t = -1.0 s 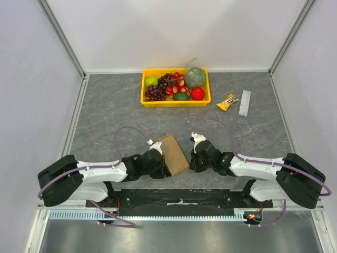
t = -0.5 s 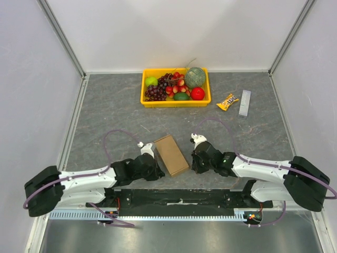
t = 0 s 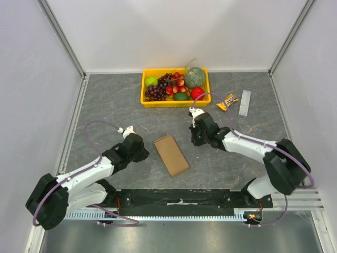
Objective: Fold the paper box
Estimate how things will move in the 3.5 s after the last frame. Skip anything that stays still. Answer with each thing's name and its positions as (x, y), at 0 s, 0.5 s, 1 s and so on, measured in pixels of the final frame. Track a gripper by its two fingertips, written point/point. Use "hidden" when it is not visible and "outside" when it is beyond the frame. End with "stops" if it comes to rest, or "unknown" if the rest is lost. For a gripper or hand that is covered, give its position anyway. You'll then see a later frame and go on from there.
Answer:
robot's left gripper: (149, 153)/(149, 153) (154, 147)/(154, 147) (156, 146)/(156, 146) (159, 142)/(159, 142) (166, 140)/(166, 140) (148, 137)/(158, 136) (128, 135)/(143, 133) (122, 142)/(138, 139)
robot's right gripper: (192, 141)/(192, 141) (178, 140)/(178, 140) (176, 141)/(176, 141) (177, 141)/(177, 141) (191, 148)/(191, 148) (197, 148)/(203, 146) (205, 137)/(221, 134) (215, 139)/(232, 137)

